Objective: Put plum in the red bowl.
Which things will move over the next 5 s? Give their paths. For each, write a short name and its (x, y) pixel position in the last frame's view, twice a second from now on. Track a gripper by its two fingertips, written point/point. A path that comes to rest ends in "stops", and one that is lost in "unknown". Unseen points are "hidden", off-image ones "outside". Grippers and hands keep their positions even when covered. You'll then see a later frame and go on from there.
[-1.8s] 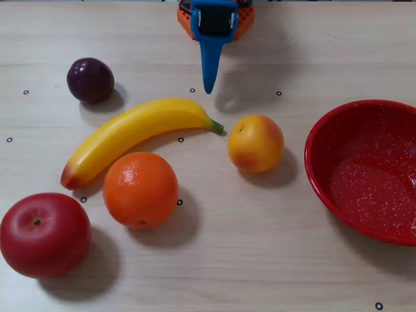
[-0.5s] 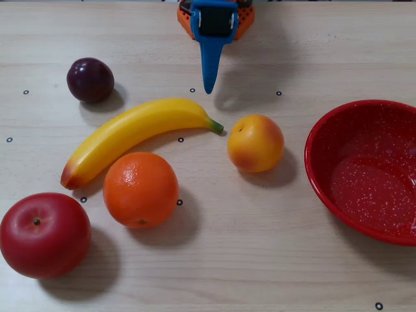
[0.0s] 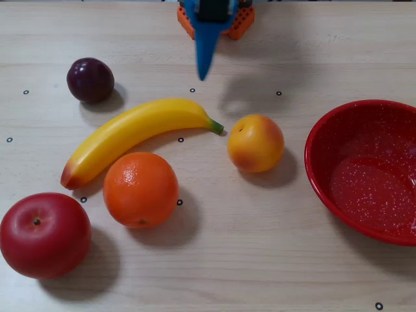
blue robot gripper: (202, 79)/(203, 76) (179, 60)/(181, 57) (140, 53)/(142, 50) (114, 47)/(116, 45) (100, 36)/(102, 33) (85, 23)/(91, 15) (87, 28)/(99, 5) (86, 51)/(102, 18) (79, 64)/(95, 27) (80, 73)/(94, 36) (82, 82)/(93, 45)

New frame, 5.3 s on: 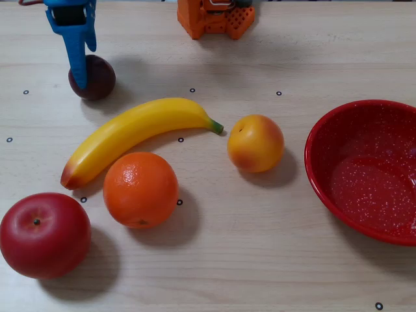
dark purple plum: (92, 77) (92, 77) (92, 77) (92, 77) (92, 77) (92, 77) (93, 74) (87, 65) (84, 58) (108, 61) (207, 72)
blue robot gripper: (83, 88)/(93, 51) (90, 97)/(98, 58) (94, 103)/(99, 63) (90, 105)/(96, 63) (89, 105)/(96, 63) (90, 104)/(96, 64) (94, 101)/(96, 62) (87, 93)/(91, 54) (83, 88)/(87, 48) (110, 95)/(107, 53) (221, 104)/(195, 63)

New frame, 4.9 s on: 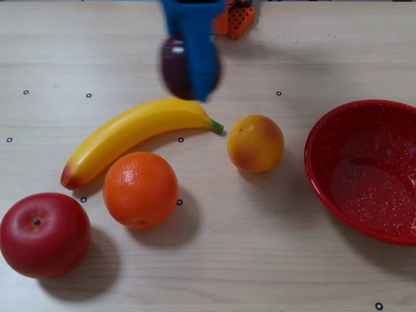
dark purple plum: (191, 68) (271, 89) (351, 110) (377, 133) (359, 161) (354, 172) stops
blue robot gripper: (203, 100)/(181, 58) (292, 121)/(253, 82) (381, 143)/(326, 106) (414, 159)/(353, 126) (415, 158)/(355, 142) (376, 144)/(347, 139) (332, 115)/(326, 113) (279, 59)/(276, 57) (227, 22)/(226, 19) outside (207, 10)/(208, 7)

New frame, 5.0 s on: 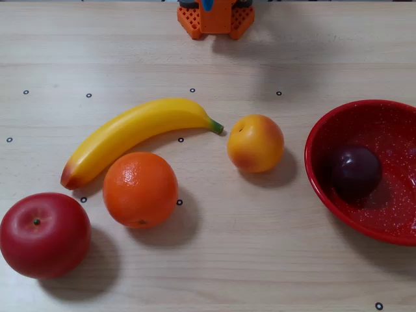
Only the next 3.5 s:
blue robot gripper: (207, 10)/(208, 7) (206, 55)/(207, 51) (207, 89)/(208, 86) (209, 93)/(210, 90) stops

